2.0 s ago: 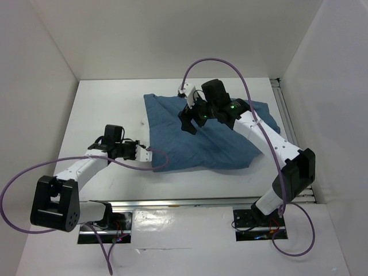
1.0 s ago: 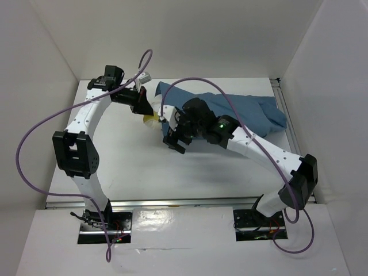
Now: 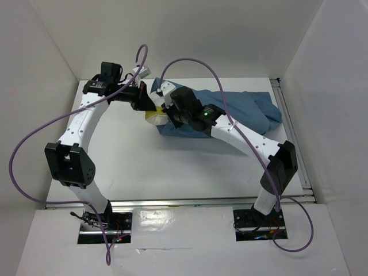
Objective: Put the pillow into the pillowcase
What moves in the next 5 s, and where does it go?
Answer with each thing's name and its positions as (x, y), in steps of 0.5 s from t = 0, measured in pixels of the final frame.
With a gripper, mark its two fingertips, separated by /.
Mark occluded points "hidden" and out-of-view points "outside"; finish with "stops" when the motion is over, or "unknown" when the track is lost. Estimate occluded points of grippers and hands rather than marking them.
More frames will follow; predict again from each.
blue pillowcase: (216, 113) (217, 112) (218, 112) (213, 112) (207, 112) (203, 112) (201, 114) (205, 122) (208, 122) (203, 121) (201, 127)
robot's left gripper: (158, 108)/(158, 108) (158, 114)/(158, 114) (164, 116)/(164, 116) (170, 119)/(170, 119) (166, 112)/(166, 112) (167, 111)/(167, 111) (168, 111)/(168, 111) (171, 115)/(171, 115) (165, 116)/(165, 116) (156, 102)/(156, 101) (129, 126)/(135, 128)
robot's right gripper: (170, 118)/(171, 117) (170, 121)/(170, 121) (168, 121)/(168, 121) (150, 116)/(150, 116) (132, 121)/(132, 121) (118, 115)/(118, 115) (109, 120)/(109, 120) (102, 120)/(102, 120) (113, 137)/(117, 120) (166, 83)/(179, 68) (192, 90)/(203, 83)

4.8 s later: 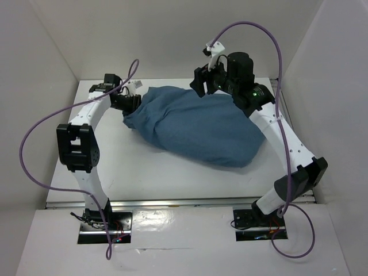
robot's left gripper: (145, 121)/(148, 120) (105, 108)/(115, 112) (152, 94)/(155, 95) (167, 110)/(170, 111) (161, 114)/(166, 116) (146, 103)/(154, 107) (153, 106)/(160, 108) (155, 108)/(155, 108) (135, 87)/(137, 88) (127, 101)/(134, 102) (130, 139)/(138, 142)
robot's right gripper: (190, 84)/(202, 76) (188, 103)/(192, 101) (196, 124)/(196, 124) (203, 143)/(203, 143) (217, 149)/(217, 149) (229, 151)/(229, 151) (229, 151)/(229, 151) (229, 151)/(229, 151) (228, 151)/(228, 151) (218, 138)/(222, 136) (176, 98)/(181, 92)

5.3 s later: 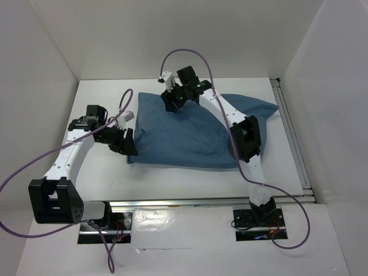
blue pillowcase: (199, 131) (204, 132) (234, 137) (236, 137) (236, 137) (236, 137) (235, 136) (233, 133) (228, 124) (211, 100) (195, 88)
robot's left gripper: (131, 151)/(138, 154) (128, 149)/(135, 152) (133, 151)/(138, 151) (141, 153)/(147, 154) (143, 153)/(149, 154) (151, 152)/(160, 157) (164, 150)/(172, 153) (170, 156)/(170, 156) (158, 129)/(158, 129) (138, 84)/(138, 84) (127, 42)/(127, 42)
robot's right gripper: (166, 110)/(172, 102) (168, 116)/(172, 111) (196, 117)/(202, 111) (172, 111)/(180, 101) (184, 110)/(184, 110) (184, 110)/(184, 110) (183, 110)/(183, 110) (188, 106)/(188, 106) (189, 74)/(189, 74) (199, 45)/(199, 45) (213, 19)/(214, 19)

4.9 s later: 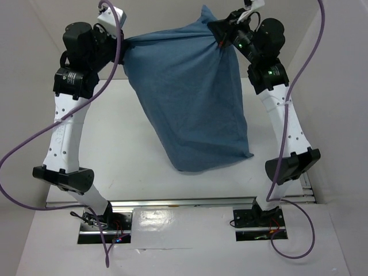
blue pillowcase: (193, 91) (201, 77) (196, 79) (187, 95) (192, 97) (201, 102) (202, 99) (199, 100) (197, 100) (200, 98) (211, 89)
robot's left gripper: (126, 43)/(126, 43) (131, 39)/(131, 39) (124, 39)/(124, 39) (133, 45)/(133, 45) (145, 49)/(145, 49) (166, 69)/(166, 69) (167, 68)/(167, 68) (166, 64)/(166, 64) (159, 60)/(166, 67) (133, 58)/(156, 70) (107, 63)/(125, 64)
robot's right gripper: (211, 21)/(211, 21) (224, 17)/(224, 17) (236, 7)/(236, 7) (201, 39)/(214, 29) (162, 86)/(168, 71) (153, 78)/(165, 59) (155, 77)/(168, 58) (157, 76)/(166, 62) (162, 70)/(162, 70) (172, 64)/(172, 64) (196, 52)/(196, 52)

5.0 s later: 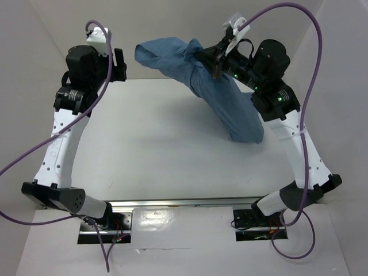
blue pillowcase: (211, 89) (211, 94) (211, 95) (213, 96) (214, 96) (215, 97) (216, 97) (216, 97) (216, 97) (217, 98) (202, 99)
robot's left gripper: (108, 63)/(127, 65) (118, 62)/(132, 59) (120, 59)/(133, 60) (138, 71)/(149, 72) (145, 74)/(145, 74) (147, 73)/(149, 73) (147, 77)/(157, 78) (141, 74)/(153, 77) (141, 75)/(152, 77) (153, 75)/(153, 75) (125, 46)/(125, 46)
robot's right gripper: (195, 52)/(195, 52) (208, 59)/(208, 59) (207, 62)/(207, 62) (208, 62)/(208, 62) (211, 63)/(211, 63) (213, 64)/(213, 64) (214, 64)/(214, 64) (215, 64)/(215, 64) (216, 64)/(216, 64) (214, 67)/(214, 67) (222, 51)/(222, 51)

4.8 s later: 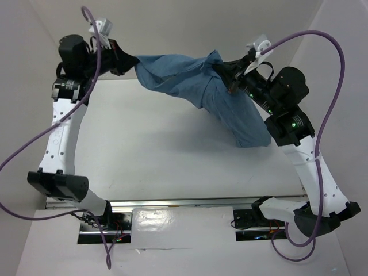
blue pillowcase: (210, 96) (185, 104) (176, 113) (178, 106) (180, 92) (175, 84) (173, 111) (178, 137) (181, 148) stops
robot's left gripper: (139, 59)/(139, 59) (81, 14)/(81, 14) (96, 35)/(96, 35) (87, 17)/(87, 17) (113, 59)/(113, 59) (57, 3)/(57, 3) (80, 20)/(80, 20) (117, 51)/(125, 53) (114, 52)/(126, 56) (166, 95)/(166, 95) (185, 115)/(185, 115)
robot's right gripper: (215, 62)/(215, 62) (233, 33)/(233, 33) (232, 55)/(232, 55) (233, 41)/(233, 41) (223, 70)/(223, 70) (263, 13)/(263, 13) (238, 42)/(238, 42) (222, 65)/(231, 59) (225, 69)/(235, 60) (181, 132)/(181, 132) (167, 150)/(167, 150)

